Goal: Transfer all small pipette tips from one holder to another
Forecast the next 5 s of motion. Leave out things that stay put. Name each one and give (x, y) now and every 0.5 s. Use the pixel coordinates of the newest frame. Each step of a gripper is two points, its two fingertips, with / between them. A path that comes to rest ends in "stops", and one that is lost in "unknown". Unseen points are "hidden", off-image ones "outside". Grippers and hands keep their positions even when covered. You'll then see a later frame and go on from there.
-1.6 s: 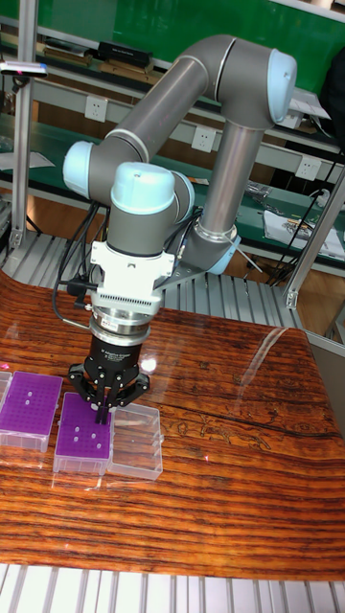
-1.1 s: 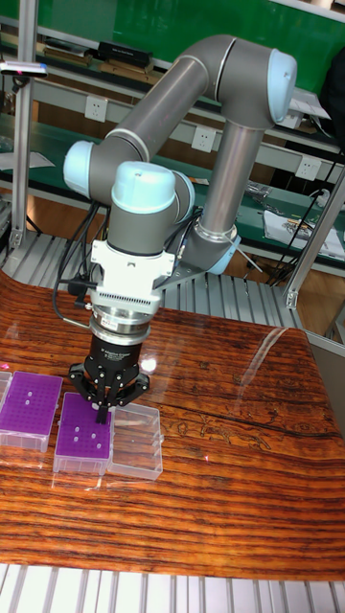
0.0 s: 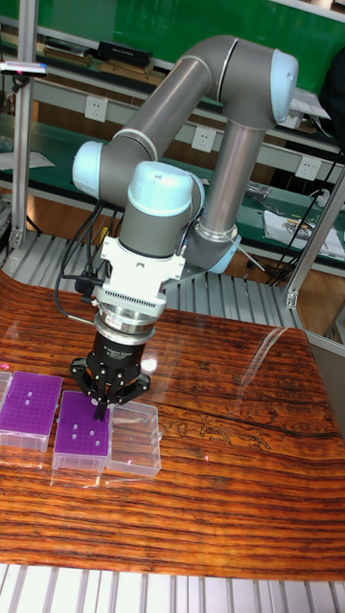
black two-finger gripper: (96, 418)/(101, 420) (98, 416)/(103, 417) (100, 414)/(104, 415) (101, 413)/(106, 414) (101, 413)/(109, 415) (100, 415)/(109, 418) (98, 419)/(108, 422) stops

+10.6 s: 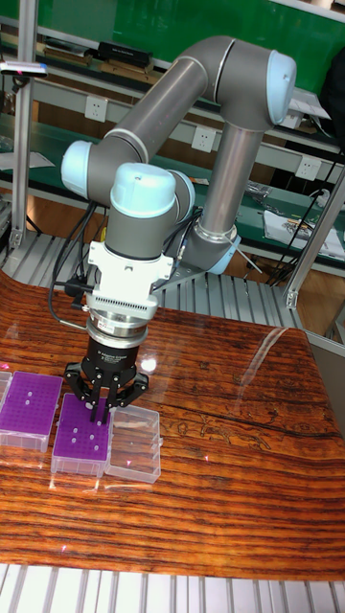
small clear pipette tip: (99, 425) (99, 425) (99, 425) (99, 425) (99, 425) (99, 425) (99, 425) (98, 426) (97, 427) (94, 419) (90, 409)
black two-finger gripper: (93, 421)/(105, 423) (93, 422)/(105, 423) (94, 423)/(104, 425) (94, 424)/(104, 426) (95, 425)/(104, 427) (95, 425)/(103, 426) (96, 425)/(101, 426) (96, 424)/(101, 425) (95, 424)/(100, 425) (92, 415)/(97, 416) (88, 405)/(93, 406)

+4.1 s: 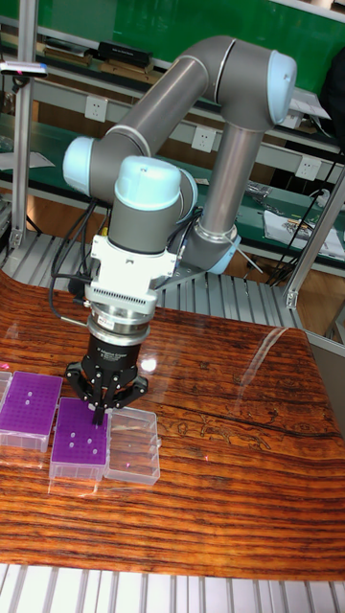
small clear pipette tip: (97, 427) (93, 417) (89, 407) (86, 398) (67, 394) (44, 389) (34, 389) (35, 389) (36, 388) (37, 386) (38, 387)
black two-finger gripper: (95, 423)/(100, 424) (91, 413)/(96, 414) (88, 403)/(92, 404) (84, 393)/(88, 394) (65, 389)/(70, 390) (42, 385)/(47, 386) (32, 385)/(37, 386) (32, 385)/(37, 386) (33, 383)/(38, 384) (34, 381)/(39, 382) (36, 382)/(41, 383)

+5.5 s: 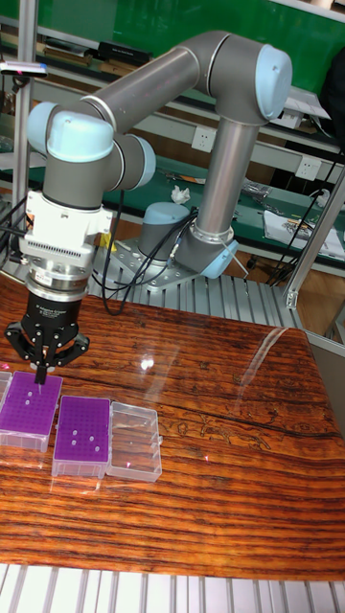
small clear pipette tip: (40, 387) (41, 390) (42, 392) (43, 394) (43, 394) (43, 394) (42, 395) stops
black two-finger gripper: (38, 382)/(43, 384) (39, 386)/(44, 387) (40, 389)/(45, 390) (41, 391)/(46, 392) (41, 390)/(47, 391) (41, 390)/(49, 391) (41, 391)/(51, 392) (42, 392)/(53, 394) (49, 401)/(61, 402) (57, 410)/(70, 411) (61, 418)/(73, 419)

